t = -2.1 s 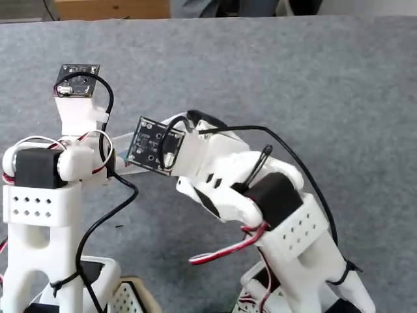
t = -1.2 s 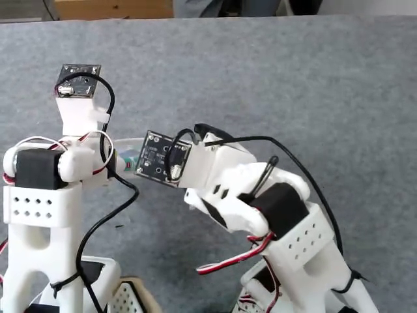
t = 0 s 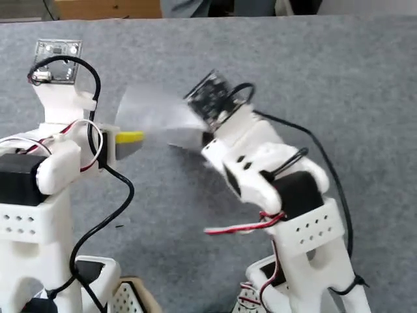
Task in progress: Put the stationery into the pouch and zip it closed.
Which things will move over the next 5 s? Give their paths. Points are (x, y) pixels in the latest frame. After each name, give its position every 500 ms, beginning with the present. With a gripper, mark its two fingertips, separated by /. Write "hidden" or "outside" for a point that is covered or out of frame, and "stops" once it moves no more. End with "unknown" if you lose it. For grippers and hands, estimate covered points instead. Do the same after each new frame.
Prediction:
translucent zip pouch with stationery: (181, 129) (194, 128) (185, 145) (176, 159) (174, 158) (173, 153) (173, 156) (173, 163) stops
left gripper: (142, 133)/(144, 137) (152, 147)/(154, 152) (159, 157)/(161, 162) (162, 160)/(164, 165) (164, 164)/(165, 169) (156, 158)/(158, 162) (143, 148)/(148, 165) (131, 141)/(141, 180) (134, 140)/(146, 183) (146, 143)/(158, 176) (158, 147)/(167, 166)
right gripper: (202, 135)/(207, 130) (202, 126)/(208, 122) (178, 127)/(184, 121) (162, 139)/(168, 132) (163, 158)/(169, 151) (165, 170)/(170, 162) (169, 176)/(174, 168) (176, 183)/(180, 175) (179, 185)/(183, 177) (179, 184)/(183, 176) (178, 182)/(184, 173)

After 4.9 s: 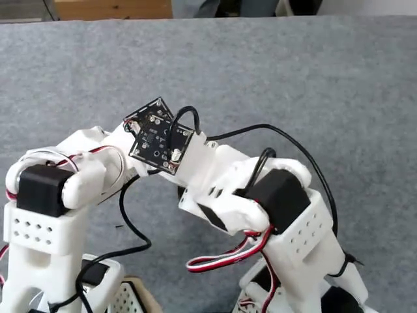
translucent zip pouch with stationery: (173, 163) (168, 152) (163, 127) (167, 132) (184, 152) (195, 161) (196, 158) (194, 156) (196, 157) (201, 161) (206, 165)
left gripper: (156, 145)/(168, 171) (160, 147)/(164, 154) (159, 140)/(163, 145) (165, 146)/(169, 151) (181, 160)/(184, 165) (190, 166)/(192, 171) (190, 165)/(192, 170) (191, 163)/(192, 168) (188, 163)/(190, 168) (185, 163)/(187, 169) (181, 164)/(184, 169)
right gripper: (179, 183)/(183, 175) (187, 179)/(199, 163) (212, 177)/(233, 147) (213, 160)/(236, 131) (211, 148)/(234, 119) (212, 158)/(230, 136) (214, 150)/(222, 140) (219, 143)/(224, 138) (220, 149)/(227, 141) (218, 162)/(226, 149) (215, 174)/(225, 156)

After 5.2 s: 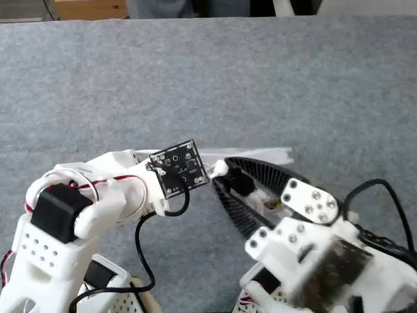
translucent zip pouch with stationery: (208, 166) (195, 159) (186, 154) (185, 153) (184, 150) (186, 148) (189, 151) (193, 154) (186, 147) (194, 160) (202, 184)
left gripper: (180, 164)/(182, 170) (185, 162)/(187, 167) (188, 161)/(190, 166) (187, 160)/(190, 165) (187, 159)/(189, 164) (186, 159)/(189, 164) (187, 159)/(190, 164) (188, 159)/(190, 164) (187, 158)/(190, 164) (195, 173)/(197, 179) (205, 196)/(205, 201)
right gripper: (214, 179)/(225, 159) (226, 175)/(236, 158) (225, 168)/(238, 149) (213, 161)/(229, 136) (215, 156)/(228, 137) (220, 148)/(227, 140) (219, 159)/(224, 151) (216, 173)/(222, 165) (211, 175)/(218, 166) (249, 151)/(255, 145) (244, 166)/(255, 153)

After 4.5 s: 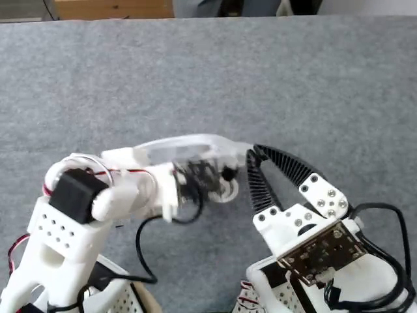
translucent zip pouch with stationery: (194, 160) (202, 184) (206, 193) (208, 192) (210, 191) (208, 192) (208, 190) (208, 182) (207, 181) (207, 182) (205, 171)
left gripper: (195, 173)/(197, 179) (205, 196)/(205, 201) (209, 204)/(209, 210) (210, 204)/(210, 209) (211, 203)/(211, 209) (211, 203)/(211, 209) (211, 205)/(211, 210) (212, 187)/(212, 203) (208, 173)/(209, 201) (195, 162)/(201, 199) (157, 156)/(174, 190)
right gripper: (249, 151)/(255, 145) (244, 166)/(255, 153) (241, 180)/(253, 157) (240, 195)/(250, 160) (237, 207)/(246, 164) (221, 193)/(227, 174) (221, 179)/(225, 171) (220, 174)/(225, 166) (220, 172)/(223, 164) (219, 174)/(223, 167) (232, 163)/(237, 157)

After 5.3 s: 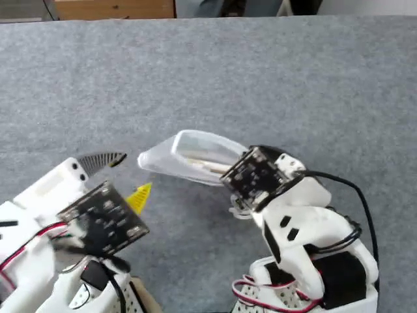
translucent zip pouch with stationery: (203, 161) (216, 154) (195, 211) (182, 245) stops
left gripper: (126, 155)/(152, 183) (143, 164)/(166, 194) (145, 165)/(165, 194) (144, 164)/(162, 191) (139, 158)/(156, 181) (142, 166)/(153, 182) (145, 174)/(151, 182) (146, 177)/(150, 183) stops
right gripper: (244, 153)/(250, 147) (287, 139)/(294, 134) (276, 162)/(292, 151) (260, 182)/(283, 169) (240, 198)/(262, 189) (239, 208)/(260, 201) (239, 218)/(258, 213) (249, 205)/(266, 203) (260, 186)/(278, 184) (250, 197)/(268, 193) (239, 207)/(258, 202)

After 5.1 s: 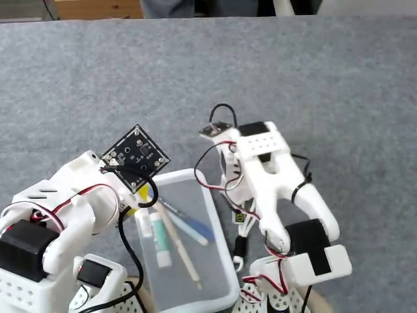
translucent zip pouch with stationery: (185, 244) (185, 244) (186, 242) (193, 222) (196, 207) (199, 196) (203, 193) (219, 193) (231, 194) stops
left gripper: (145, 179)/(149, 185) (145, 179)/(149, 185) (145, 179)/(149, 185) (145, 179)/(149, 185) (144, 180)/(149, 185) (140, 176)/(149, 186) (128, 160)/(149, 186) (126, 159)/(149, 186) (123, 158)/(148, 186) stops
right gripper: (237, 209)/(256, 203) (237, 212)/(251, 208) (240, 202)/(248, 200) (252, 153)/(259, 151) (272, 127)/(279, 126) (299, 115)/(306, 116) (341, 134)/(347, 136) (373, 164)/(378, 169) (392, 179)/(397, 184) (356, 183)/(369, 190) (327, 186)/(347, 195)

